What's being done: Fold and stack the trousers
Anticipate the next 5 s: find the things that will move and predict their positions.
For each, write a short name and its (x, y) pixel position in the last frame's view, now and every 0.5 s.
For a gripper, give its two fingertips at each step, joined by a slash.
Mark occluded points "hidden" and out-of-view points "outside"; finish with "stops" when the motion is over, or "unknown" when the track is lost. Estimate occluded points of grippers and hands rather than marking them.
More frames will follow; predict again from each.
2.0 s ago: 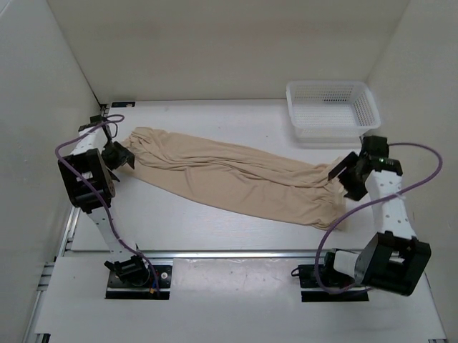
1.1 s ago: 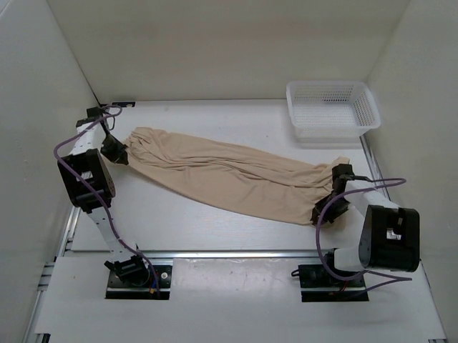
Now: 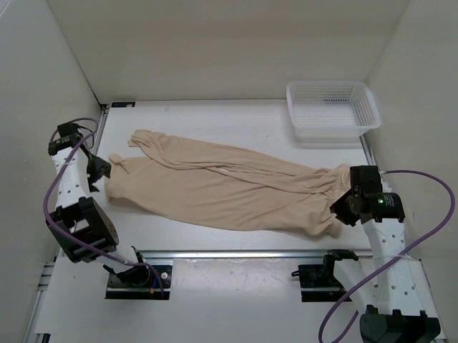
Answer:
beige trousers: (226, 189) (225, 191) (225, 191) (225, 191) (225, 191) (226, 189) (224, 189) (224, 189) (224, 189) (228, 181) (229, 177)
robot's left gripper: (98, 190)/(107, 177) (113, 160)/(118, 155) (131, 139)/(146, 130) (140, 143)/(157, 134) (149, 140)/(149, 140) (129, 130)/(130, 129) (124, 127)/(124, 127) (142, 138)/(155, 129) (150, 141)/(150, 141) (126, 103)/(126, 103) (128, 99)/(129, 98)
robot's right gripper: (334, 211)/(337, 215) (334, 195)/(334, 195) (341, 172)/(343, 173) (347, 163)/(355, 170) (349, 172)/(349, 172) (361, 165)/(361, 165) (360, 171)/(360, 171) (359, 171)/(359, 171) (358, 171)/(358, 171) (367, 164)/(367, 164) (372, 160)/(372, 160)

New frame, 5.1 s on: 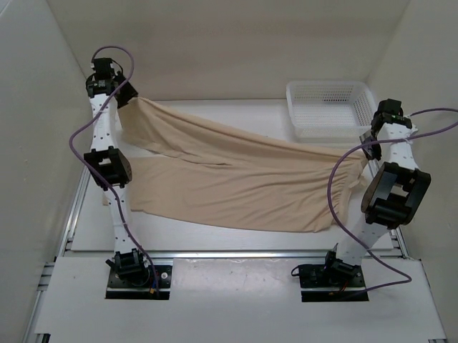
robot's left gripper: (127, 102)/(135, 96) (125, 111)/(125, 111) (133, 150)/(142, 144) (137, 146)/(137, 146) (124, 157)/(124, 157) (110, 154)/(126, 141) (118, 193)/(128, 180) (113, 212)/(120, 200) (107, 208)/(121, 194) (103, 208)/(116, 196) (98, 199)/(108, 187)
robot's right gripper: (371, 159)/(371, 159) (356, 163)/(364, 171) (348, 166)/(354, 173) (346, 165)/(352, 172) (345, 169)/(352, 175) (346, 174)/(353, 180) (331, 200)/(338, 207) (327, 200)/(336, 209) (325, 201)/(335, 212) (324, 201)/(334, 211) (318, 199)/(328, 209)

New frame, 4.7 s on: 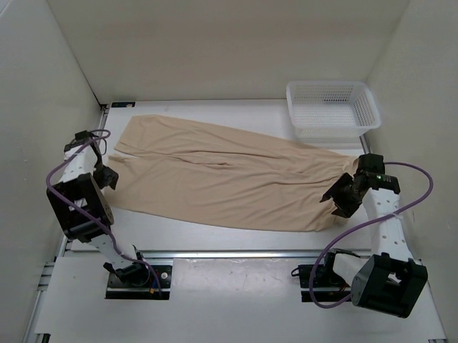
beige trousers: (226, 177) (226, 177) (226, 177) (226, 177) (226, 177) (227, 176) (228, 176) (228, 176) (227, 175) (228, 172) (222, 168)
robot's left gripper: (100, 202)/(112, 189) (107, 197)/(115, 188) (105, 206)/(110, 200) (101, 209)/(108, 201) (108, 202)/(108, 202) (98, 187)/(98, 187) (99, 183)/(99, 183) (99, 182)/(99, 182) (96, 183)/(96, 183) (85, 178)/(85, 178) (83, 163)/(83, 163)
robot's right gripper: (322, 201)/(332, 211) (319, 197)/(330, 207) (324, 201)/(335, 211) (324, 200)/(335, 211) (324, 202)/(335, 212) (313, 214)/(327, 229) (316, 220)/(322, 229) (318, 219)/(323, 227) (327, 218)/(327, 218) (339, 206)/(339, 206) (352, 204)/(352, 204)

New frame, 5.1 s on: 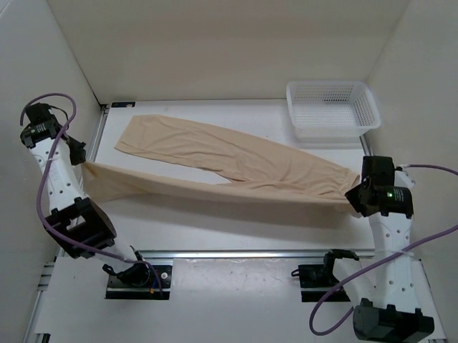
beige trousers: (220, 167) (222, 162) (237, 159) (235, 159) (236, 159) (237, 157) (252, 143) (246, 151) (230, 181) (228, 186) (229, 186)
robot's left gripper: (83, 160)/(83, 160) (101, 119)/(101, 119) (123, 108)/(123, 108) (125, 121)/(135, 112) (131, 160)/(147, 147) (146, 145)/(146, 145) (143, 124)/(143, 123) (122, 118)/(122, 118) (100, 174)/(114, 159) (103, 193)/(117, 177) (109, 184)/(113, 179)
robot's right gripper: (354, 202)/(354, 202) (358, 178)/(358, 178) (357, 165)/(358, 166) (359, 166)/(373, 182) (331, 196)/(342, 213) (334, 193)/(339, 201) (354, 163)/(354, 163) (363, 171)/(363, 171) (358, 182)/(367, 201) (349, 166)/(361, 183) (347, 176)/(360, 193)

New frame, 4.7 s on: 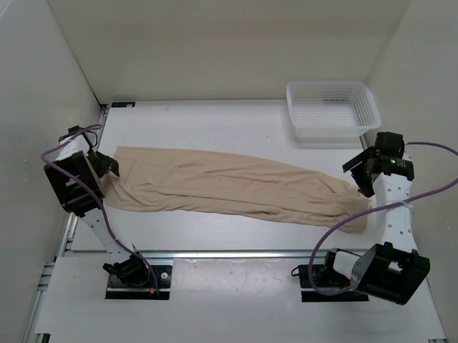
beige trousers: (228, 186) (231, 186) (244, 188) (262, 190) (261, 190) (261, 190) (261, 191) (262, 192) stops
robot's left gripper: (105, 191)/(117, 177) (111, 180)/(112, 180) (140, 132)/(140, 132) (230, 187)/(253, 189) (210, 159)/(211, 159) (232, 177)/(245, 177) (235, 186)/(236, 186) (225, 201)/(231, 202) (250, 178)/(262, 180) (237, 194)/(246, 195) (236, 193)/(243, 194)
robot's right gripper: (347, 172)/(360, 188) (347, 179)/(360, 195) (349, 179)/(362, 196) (348, 182)/(361, 198) (343, 184)/(356, 200) stops

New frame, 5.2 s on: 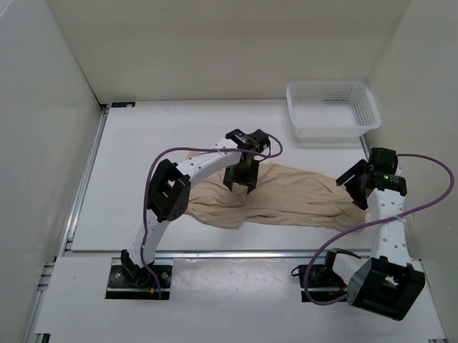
robot's left gripper: (232, 190)/(248, 193) (236, 202)/(239, 203) (236, 201)/(236, 201) (231, 197)/(231, 197) (229, 219)/(251, 228) (243, 187)/(259, 187) (243, 192)/(255, 191) (246, 189)/(246, 189) (247, 177)/(247, 177) (241, 179)/(254, 179) (239, 188)/(261, 190)

